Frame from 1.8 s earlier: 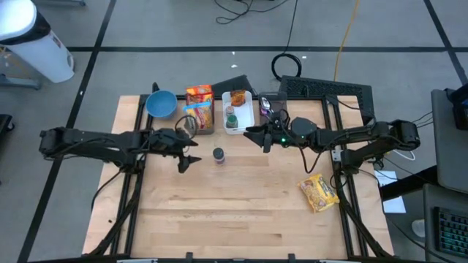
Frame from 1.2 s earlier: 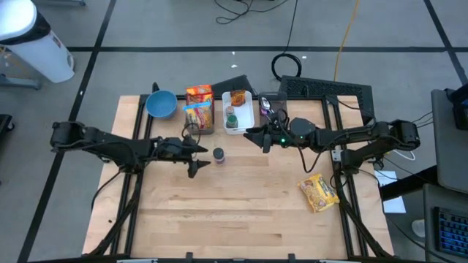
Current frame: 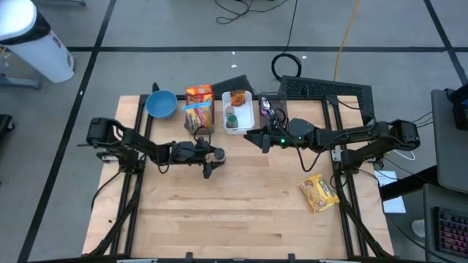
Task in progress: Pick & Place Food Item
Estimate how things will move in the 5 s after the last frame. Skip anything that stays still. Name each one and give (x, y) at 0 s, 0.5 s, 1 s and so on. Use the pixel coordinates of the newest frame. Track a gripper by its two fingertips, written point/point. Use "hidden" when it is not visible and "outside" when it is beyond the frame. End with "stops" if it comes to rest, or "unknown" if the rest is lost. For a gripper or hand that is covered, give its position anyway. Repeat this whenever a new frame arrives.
purple spice bottle with black cap: (219, 156) (219, 156) (219, 156) (220, 157) (224, 158) (228, 159) (221, 166) (219, 181) (226, 172) (233, 162) (236, 155)
robot's left gripper: (222, 151)/(225, 163) (222, 152)/(225, 163) (223, 153)/(225, 162) (223, 154)/(225, 162) (229, 156)/(230, 164) (232, 157)/(230, 166) (225, 167)/(222, 171) (223, 181)/(222, 183) (226, 179)/(226, 180) (237, 163)/(237, 167) (240, 153)/(241, 159)
robot's right gripper: (244, 136)/(246, 133) (244, 136)/(246, 132) (244, 136)/(246, 132) (244, 136)/(246, 132) (244, 136)/(246, 133) (243, 144)/(245, 139) (244, 160)/(242, 149) (249, 172)/(243, 160) (248, 166)/(242, 151) (244, 159)/(240, 147) (241, 148)/(240, 137)

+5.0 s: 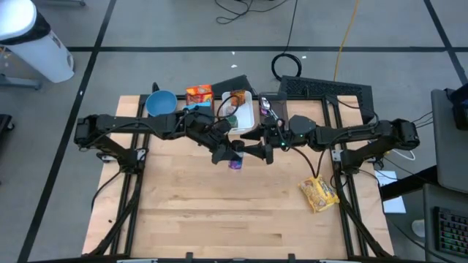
purple spice bottle with black cap: (236, 155) (239, 150) (240, 150) (240, 150) (240, 149) (240, 147) (244, 142) (251, 127) (258, 113) (243, 97) (238, 95)
robot's left gripper: (240, 153)/(241, 159) (243, 148)/(244, 154) (244, 148)/(245, 154) (244, 148)/(245, 154) (244, 147)/(245, 154) (243, 144)/(244, 151) (238, 144)/(237, 148) (212, 122)/(212, 128) (188, 109)/(191, 117) (186, 116)/(189, 122) (186, 129)/(189, 133)
robot's right gripper: (241, 148)/(240, 137) (238, 145)/(238, 135) (236, 146)/(236, 136) (236, 144)/(236, 136) (236, 143)/(236, 137) (236, 143)/(236, 136) (239, 138)/(239, 131) (253, 123)/(255, 116) (253, 107)/(257, 101) (235, 90)/(240, 84) (232, 89)/(239, 82)

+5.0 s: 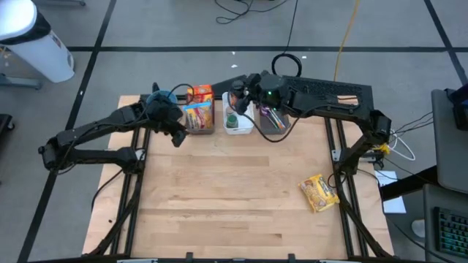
purple spice bottle with black cap: (238, 95) (238, 95) (249, 99) (249, 103) (243, 104) (244, 102) (243, 104) (242, 106) (241, 106) stops
robot's left gripper: (186, 129)/(189, 133) (203, 117)/(205, 121) (202, 113)/(205, 116) (202, 112)/(204, 115) (202, 112)/(204, 115) (201, 111)/(204, 114) (201, 111)/(204, 114) (201, 111)/(204, 114) (201, 110)/(204, 113) (204, 113)/(206, 116) (208, 112)/(210, 115)
robot's right gripper: (232, 89)/(239, 82) (230, 85)/(236, 79) (243, 93)/(249, 88) (243, 98)/(250, 93) (237, 100)/(243, 94) (239, 98)/(245, 93) (238, 102)/(244, 97) (237, 101)/(243, 96) (234, 103)/(239, 98) stops

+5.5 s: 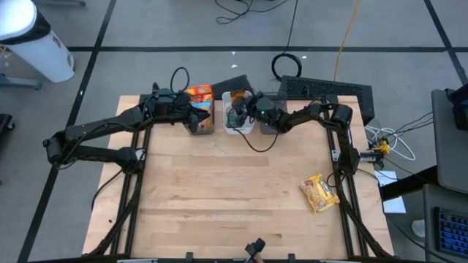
robot's left gripper: (208, 112)/(210, 115) (208, 112)/(210, 115) (208, 112)/(210, 115) (206, 110)/(207, 114) (205, 105)/(206, 109) (202, 115)/(200, 120) (211, 118)/(209, 121) (235, 137)/(233, 140) (247, 160)/(246, 162) (250, 176)/(248, 179) (245, 189)/(243, 192)
robot's right gripper: (232, 106)/(239, 99) (232, 105)/(239, 97) (234, 99)/(242, 91) (241, 86)/(249, 77) (248, 81)/(251, 75) (251, 115)/(254, 106) (280, 163)/(283, 153) (317, 198)/(317, 184) (324, 222)/(324, 210) (320, 211)/(322, 201) (313, 206)/(315, 198)

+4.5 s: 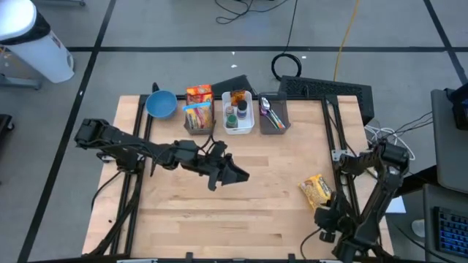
yellow snack bag: (318, 193) (319, 189) (320, 183) (309, 181) (284, 178) (267, 178) (264, 176) (266, 169) (270, 180) (274, 181) (277, 179)
robot's left gripper: (250, 176)/(248, 179) (245, 189)/(243, 192) (245, 189)/(243, 192) (246, 188)/(244, 191) (245, 191)/(242, 194) (245, 188)/(243, 192) (245, 177)/(243, 181) (247, 164)/(244, 168) (242, 145)/(242, 152) (245, 143)/(243, 151) (252, 149)/(247, 161)
robot's right gripper: (320, 211)/(322, 201) (313, 206)/(315, 198) (316, 196)/(317, 191) (306, 185)/(306, 185) (286, 175)/(286, 175) (269, 169)/(269, 169) (271, 165)/(271, 165) (270, 163)/(270, 163) (273, 174)/(273, 174) (280, 170)/(280, 170) (283, 172)/(283, 172)

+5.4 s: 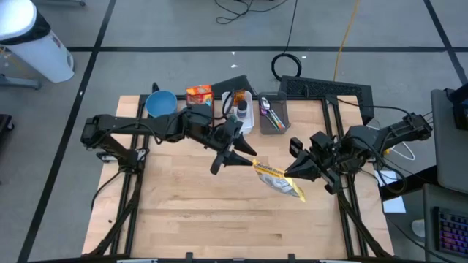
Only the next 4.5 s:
yellow snack bag: (279, 180) (277, 178) (277, 179) (276, 177) (275, 177) (274, 176) (269, 175) (253, 173) (237, 158) (211, 141)
robot's left gripper: (256, 155)/(252, 164) (256, 160)/(252, 167) (256, 161)/(253, 166) (257, 159)/(254, 164) (256, 161)/(254, 164) (255, 162)/(255, 162) (254, 160)/(254, 160) (253, 161)/(253, 161) (239, 147)/(239, 147) (207, 131)/(207, 131)
robot's right gripper: (284, 173)/(284, 173) (283, 171)/(283, 171) (285, 171)/(285, 171) (285, 171)/(285, 171) (285, 171)/(285, 171) (285, 171)/(285, 171) (285, 170)/(283, 167) (284, 166)/(275, 156) (268, 159)/(266, 150) (262, 158)/(261, 149)

